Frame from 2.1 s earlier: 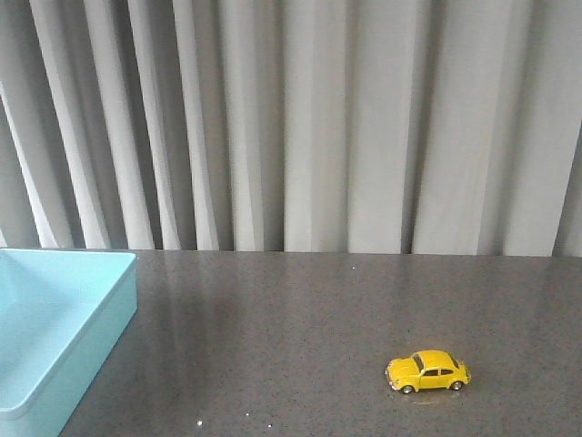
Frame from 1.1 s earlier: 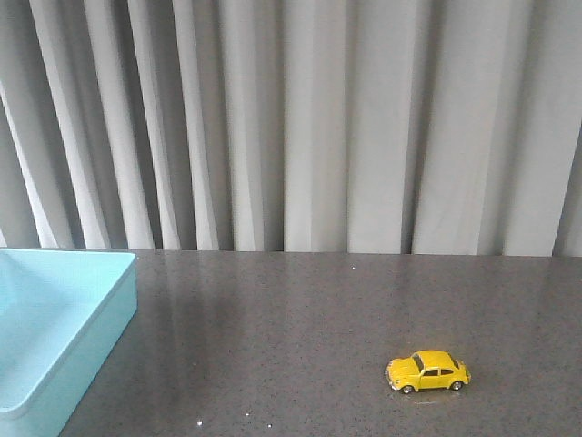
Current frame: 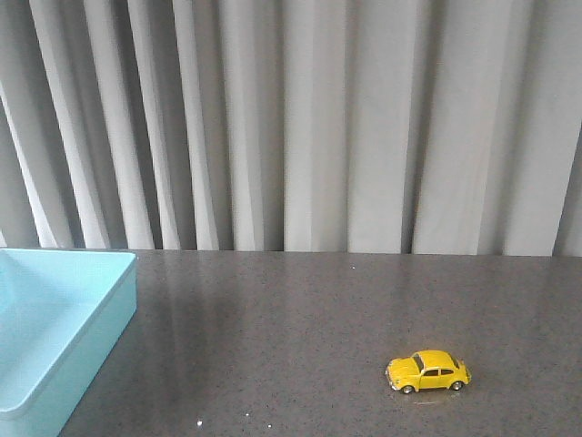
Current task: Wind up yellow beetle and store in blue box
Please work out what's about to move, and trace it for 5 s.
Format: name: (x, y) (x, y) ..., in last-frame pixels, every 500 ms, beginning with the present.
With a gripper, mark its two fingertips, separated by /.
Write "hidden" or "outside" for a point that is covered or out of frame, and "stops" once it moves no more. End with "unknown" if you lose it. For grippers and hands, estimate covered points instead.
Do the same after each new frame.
yellow toy beetle car: (427, 371) (427, 371) (427, 371) (427, 371) (427, 371) (427, 371) (427, 371) (425, 371) (414, 371) (414, 371) (429, 369)
robot's left gripper: outside outside outside outside outside outside/(9, 402) outside/(36, 416) outside/(36, 417) outside/(33, 417) outside/(32, 419) outside/(31, 422)
robot's right gripper: outside outside outside outside (569, 434)/outside (469, 367)/(521, 362) (412, 358)/(455, 357) (410, 363)/(451, 369) (410, 369)/(451, 375) (411, 369)/(452, 375) (424, 366)/(464, 375)

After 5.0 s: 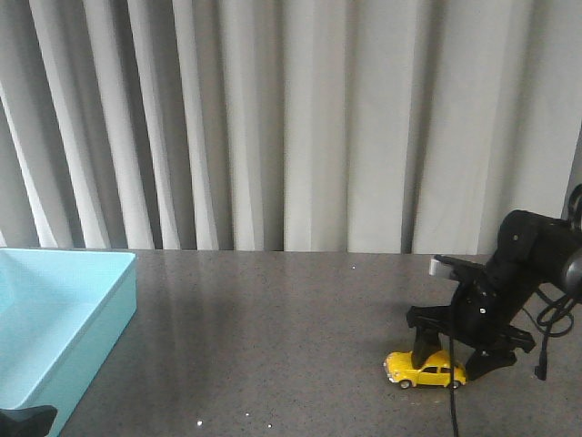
yellow toy beetle car: (426, 369) (519, 365) (529, 368) (350, 380) (131, 396) (147, 402) (147, 402) (147, 402) (144, 402) (141, 396) (139, 388)
robot's left gripper: outside/(31, 421) outside/(30, 422) outside/(29, 422) outside/(31, 418) outside/(31, 418) outside/(48, 420) (90, 354)/(111, 401) (140, 375)/(148, 416) (147, 379)/(155, 412) (143, 385)/(147, 412) (142, 383)/(146, 405)
robot's right gripper: (421, 367)/(462, 375) (517, 361)/(560, 373) (547, 362)/outside (559, 276)/outside (544, 374)/outside outside outside stops

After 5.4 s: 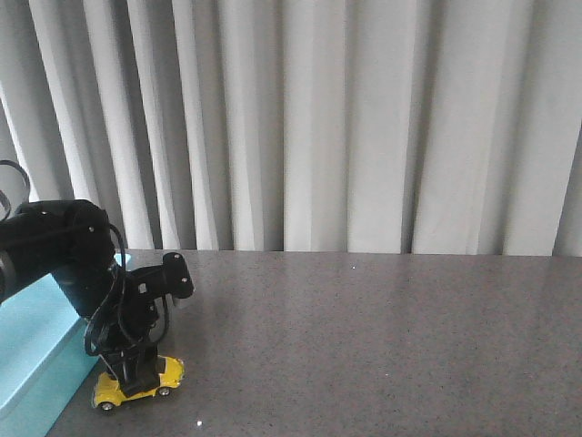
yellow toy beetle car: (138, 381) (121, 323) (75, 336) (28, 348) (0, 359) stops
robot's left gripper: (148, 362)/(152, 384) (121, 298)/(137, 316) outside outside outside outside/(7, 333) outside/(7, 266) outside outside outside outside

